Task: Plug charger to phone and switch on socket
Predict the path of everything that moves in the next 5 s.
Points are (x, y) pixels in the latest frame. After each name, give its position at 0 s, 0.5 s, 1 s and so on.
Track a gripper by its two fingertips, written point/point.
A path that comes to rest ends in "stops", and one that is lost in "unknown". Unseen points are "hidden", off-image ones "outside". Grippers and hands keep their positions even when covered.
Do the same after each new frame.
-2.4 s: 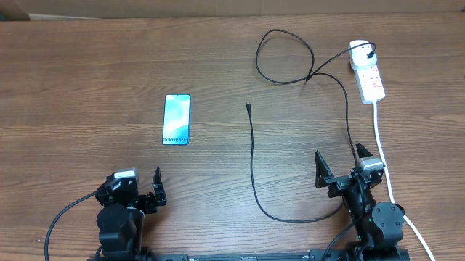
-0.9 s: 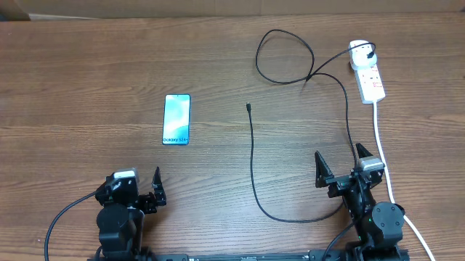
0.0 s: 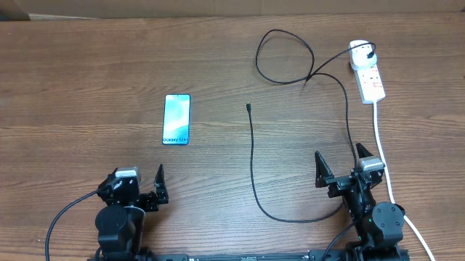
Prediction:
robot's left gripper: (120, 171)/(158, 168) (122, 167)/(161, 166) (119, 160)/(159, 159) (116, 134)/(158, 134) (133, 102)/(172, 103) (159, 102)/(192, 102) (160, 114)/(190, 113) (161, 115)/(190, 116) (164, 119)/(190, 120) stops
robot's right gripper: (318, 154)/(355, 145) (320, 152)/(359, 142) (325, 152)/(365, 140) (325, 141)/(366, 129) (317, 121)/(355, 113) (301, 118)/(334, 115) (297, 118)/(329, 114) stops

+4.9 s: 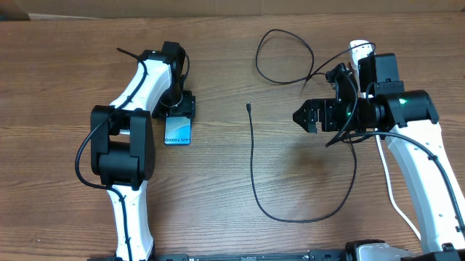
blue-screen Galaxy phone: (178, 120) (178, 120) (179, 113) (193, 113) (207, 114) (213, 104) (217, 92) (221, 79) (222, 80) (216, 94) (212, 104)
robot's left gripper: (167, 120)/(189, 119) (167, 121)/(188, 120) (169, 113)/(190, 111) (185, 115)/(205, 108) (204, 116)/(221, 104) (220, 116)/(232, 96) (221, 103)/(227, 79) (221, 91)/(222, 65) (221, 91)/(222, 65) (211, 111)/(219, 88) (209, 114)/(217, 93)
robot's right gripper: (296, 118)/(327, 116) (296, 118)/(327, 115) (296, 118)/(327, 115) (296, 118)/(327, 115) (296, 118)/(327, 115) (296, 118)/(327, 115) (296, 118)/(327, 115) (296, 118)/(327, 116) (296, 118)/(327, 116) (294, 116)/(324, 113) (284, 102)/(308, 110)

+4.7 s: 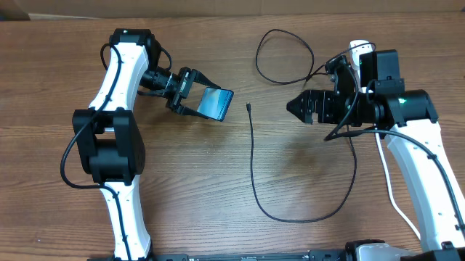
blue-screen Galaxy phone: (213, 102) (211, 105) (213, 106) (218, 107) (222, 107) (222, 107) (224, 109) (227, 113) (230, 117) (234, 100) (239, 82)
robot's left gripper: (209, 113)/(218, 91) (206, 117)/(215, 95) (214, 116)/(224, 96) (220, 117)/(229, 98) (221, 118)/(230, 98) (221, 117)/(230, 97) (221, 117)/(230, 97) (225, 110)/(229, 104) (227, 106)/(227, 106) (217, 90)/(220, 85) (221, 91)/(231, 70)
robot's right gripper: (290, 108)/(318, 108) (271, 100)/(294, 107) (240, 106)/(260, 112) (241, 103)/(256, 109) (234, 108)/(245, 113) (236, 107)/(242, 110) (233, 111)/(238, 112) (237, 111)/(237, 111) (239, 110)/(239, 110) (257, 90)/(257, 90) (261, 69)/(261, 69)

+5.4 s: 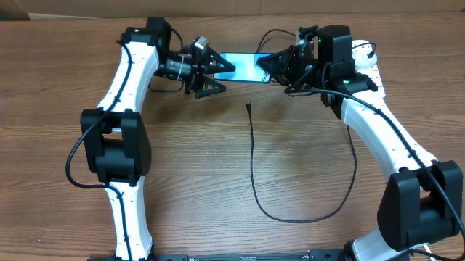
blue-screen Galaxy phone: (242, 67) (246, 58) (250, 56) (251, 55) (250, 49) (251, 44) (248, 40) (245, 38) stops
robot's left gripper: (227, 86)/(234, 69) (236, 81)/(242, 66) (239, 75)/(242, 65) (241, 71)/(245, 60) (241, 63)/(245, 54) (242, 49)/(245, 40) (243, 39)/(245, 31) (245, 33)/(246, 26) (246, 31)/(246, 29) stops
robot's right gripper: (260, 63)/(260, 63) (264, 55)/(264, 55) (264, 59)/(264, 59) (264, 55)/(264, 55) (264, 51)/(264, 51) (259, 53)/(259, 53) (254, 55)/(254, 55) (253, 55)/(253, 55) (250, 57)/(251, 57) (240, 62)/(240, 62) (234, 64)/(238, 69)

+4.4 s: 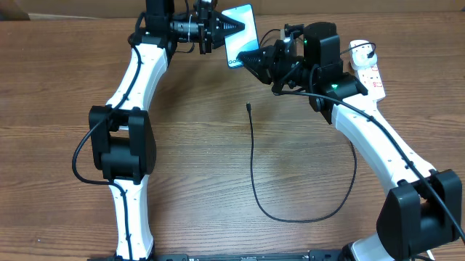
blue-screen Galaxy phone: (240, 36) (242, 39) (248, 41) (255, 44) (254, 47) stops
robot's left gripper: (243, 31)/(244, 29) (244, 31)/(244, 31) (254, 34)/(255, 34) (256, 35)/(257, 35) (256, 40)/(256, 40) (257, 42)/(257, 42) (257, 42)/(258, 42) (257, 45)/(258, 40) (258, 40)/(258, 37) (265, 42)/(265, 41) (265, 41)/(265, 41)
robot's right gripper: (240, 62)/(240, 62) (236, 63)/(238, 67) (242, 65)/(247, 72) (265, 60)/(270, 66) (264, 59)/(267, 62) (250, 72)/(252, 73) (252, 72)/(252, 72) (252, 71)/(252, 71) (249, 70)/(249, 70) (249, 70)/(249, 70) (246, 68)/(250, 74)

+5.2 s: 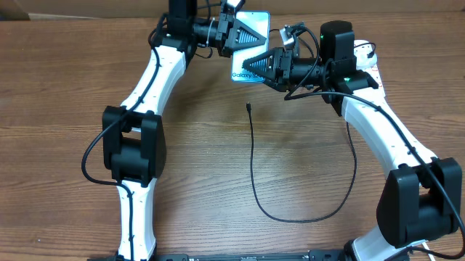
blue-screen Galaxy phone: (251, 46) (214, 34) (209, 41) (203, 59) (200, 65) stops
black charger cable plug: (248, 107) (248, 107) (248, 107) (248, 107) (248, 107) (248, 107) hidden hidden hidden hidden (239, 104)
robot's left gripper: (261, 40)/(261, 40) (225, 28)/(225, 27) (220, 37)/(220, 36) (210, 56)/(210, 56) stops
robot's right gripper: (246, 67)/(252, 73) (264, 74)/(273, 83) (265, 105)/(279, 109) (260, 114)/(274, 114) (253, 105)/(267, 104) (251, 106)/(260, 105) (249, 106)/(256, 104) (248, 110)/(254, 109) (244, 113)/(248, 112) (243, 117)/(243, 117) (241, 109)/(241, 109)

